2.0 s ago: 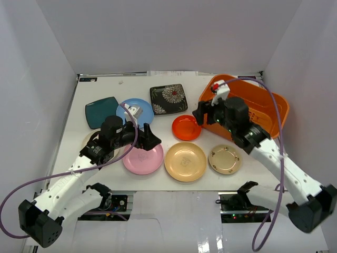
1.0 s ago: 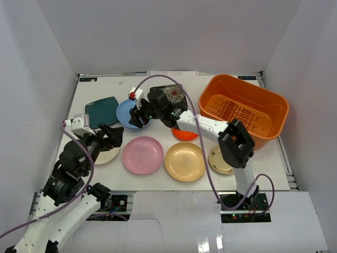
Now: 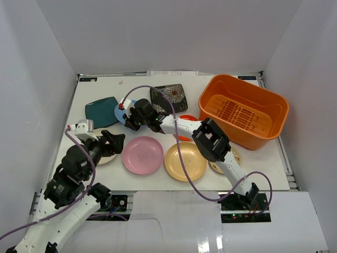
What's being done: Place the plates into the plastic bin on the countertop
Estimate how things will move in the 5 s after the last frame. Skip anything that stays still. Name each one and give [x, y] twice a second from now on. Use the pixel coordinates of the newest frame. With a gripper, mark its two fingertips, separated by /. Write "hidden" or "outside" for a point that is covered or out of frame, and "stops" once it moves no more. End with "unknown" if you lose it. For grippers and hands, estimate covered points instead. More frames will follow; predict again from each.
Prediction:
blue round plate: [133, 114] [141, 95] [230, 91] [237, 110] [238, 119] [239, 119] [239, 119] [239, 119] [239, 119] [239, 119] hidden
yellow round plate: [185, 162] [185, 162] [185, 162] [185, 162] [185, 162] [185, 162] [185, 162] [183, 164] [198, 126] [226, 115] [242, 118]
pink round plate: [143, 155] [143, 155] [143, 155] [143, 155] [143, 155] [133, 160] [138, 157] [151, 147] [161, 129] [186, 113] [201, 119]
robot's left gripper: [108, 135]/[124, 134] [131, 137]/[142, 140] [147, 157]/[157, 159] [148, 168]/[159, 172] [148, 168]/[157, 172] [152, 166]/[152, 166] [156, 161]/[156, 161] [167, 149]/[167, 149] [168, 131]/[168, 131] [192, 117]/[192, 117] [206, 133]/[206, 133]
robot's right gripper: [125, 125]/[125, 124] [133, 105]/[133, 105] [213, 91]/[213, 91] [224, 106]/[226, 106] [205, 109]/[217, 108] [200, 156]/[207, 155] [201, 162]/[207, 162] [202, 161]/[202, 161] [226, 109]/[226, 109] [254, 107]/[254, 107] [234, 96]/[250, 100]

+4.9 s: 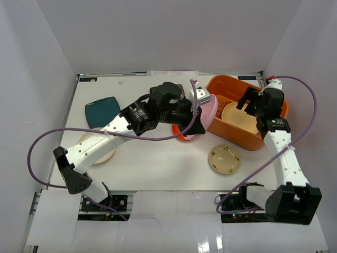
pink round plate: [202, 116] [201, 124] [199, 122] [215, 103] [246, 96] [237, 109] [232, 110] [227, 107] stops
cream round plate: [97, 145] [97, 145] [97, 145] [97, 145] [97, 145] [97, 145] [97, 148] [125, 138] [152, 131] [161, 129] [166, 128]
robot's left gripper: [205, 131]/[205, 131] [208, 141]/[208, 141] [210, 140]/[210, 140] [183, 123]/[198, 137] [112, 128]/[130, 125] [106, 146]/[119, 144] [113, 145]/[113, 145] [140, 136]/[140, 136] [168, 144]/[168, 144] [175, 144]/[175, 144] [179, 147]/[179, 147]
robot's right gripper: [239, 101]/[255, 106] [221, 105]/[233, 106] [209, 122]/[220, 124] [219, 109]/[221, 109] [255, 108]/[257, 109] [240, 102]/[253, 109] [202, 127]/[209, 126] [195, 145]/[204, 145] [181, 130]/[193, 130] [176, 129]/[186, 130] [177, 118]/[189, 117]

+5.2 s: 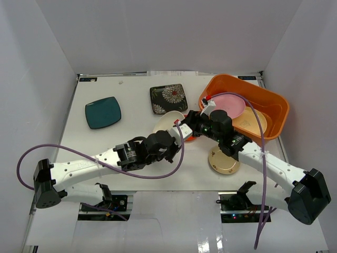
cream round plate: [169, 128] [180, 112] [235, 97] [226, 104] stops
small beige patterned plate: [225, 159] [225, 159] [225, 159] [225, 159] [225, 159] [225, 159] [223, 158] [212, 149] [213, 111] [233, 107] [234, 108]
small red-orange plate: [186, 128] [186, 128] [186, 128] [186, 128] [186, 128] [185, 128] [179, 124] [178, 122] [174, 109] [182, 109] [206, 102]
robot's left gripper: [180, 147]/[180, 147] [174, 133]/[189, 146] [161, 117]/[178, 119] [164, 129]/[176, 126] [171, 127]/[175, 126] [170, 128]/[170, 128] [166, 122]/[166, 122] [162, 116]/[162, 116] [156, 105]/[156, 105] [164, 107]/[164, 107] [186, 95]/[186, 95]
robot's right gripper: [174, 125]/[183, 125] [191, 112]/[193, 112] [249, 97]/[250, 98] [240, 95]/[251, 103] [215, 143]/[222, 145] [228, 154]/[243, 164] [230, 159]/[239, 168] [221, 161]/[221, 161] [224, 119]/[224, 119] [257, 110]/[257, 110] [247, 101]/[259, 109]

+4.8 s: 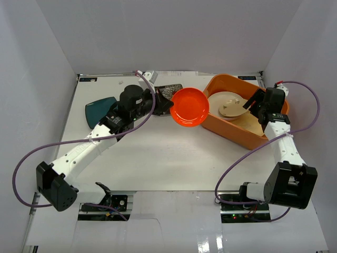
small beige patterned plate: [234, 108] hidden [223, 104] [223, 104] [222, 104] [222, 104] hidden hidden hidden hidden hidden
small red-orange plate: [190, 107] [223, 97] [230, 104] [225, 104] [222, 102] [222, 102] [222, 102] [222, 102] [222, 102] hidden [222, 102]
black floral square plate: [168, 99] [168, 99] [168, 99] [168, 99] [168, 99] [168, 99] [164, 104] [161, 105] [163, 101] [182, 101] [224, 96]
robot's left gripper: [173, 103]/[173, 103] [208, 92]/[208, 92] [220, 98]/[220, 98] [203, 89]/[217, 89] [146, 103]/[157, 98] [153, 110]/[158, 106] [155, 106]/[155, 106] [146, 110]/[146, 110] [147, 112]/[147, 112] [153, 113]/[157, 110] [152, 116]/[162, 116]
robot's right gripper: [247, 104]/[258, 112] [263, 89]/[263, 89] [265, 82]/[265, 82] [249, 91]/[249, 91] [227, 100]/[228, 100] [216, 109]/[217, 109] [201, 115]/[201, 115] [181, 116]/[193, 114] [178, 107]/[191, 106] [187, 100]/[187, 100] [242, 94]/[243, 95]

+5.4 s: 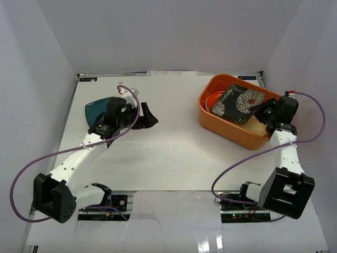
black floral square plate: [239, 104] [229, 109] stops
teal square plate: [103, 112] [103, 112] [103, 112] [103, 112] [106, 110] [128, 111] [159, 109] [181, 106] [226, 94] [239, 102] [231, 110]
robot's left gripper: [145, 121]/[157, 121] [123, 131]/[133, 123] [99, 135]/[105, 122] [91, 132]/[94, 121] [95, 120]/[95, 120] [117, 118]/[117, 118] [140, 115]/[140, 115] [151, 120]/[150, 116] [161, 132]/[164, 128] [163, 136]/[169, 138] [160, 123]/[168, 125]
robot's right gripper: [251, 108]/[251, 108] [245, 105]/[254, 116] [231, 100]/[242, 105] [202, 117]/[211, 117] [190, 123]/[199, 122] [166, 121]/[178, 117] [168, 115]/[181, 114] [178, 105]/[179, 105] [247, 89]/[248, 90] [249, 101]/[250, 103] [250, 103]/[260, 113]

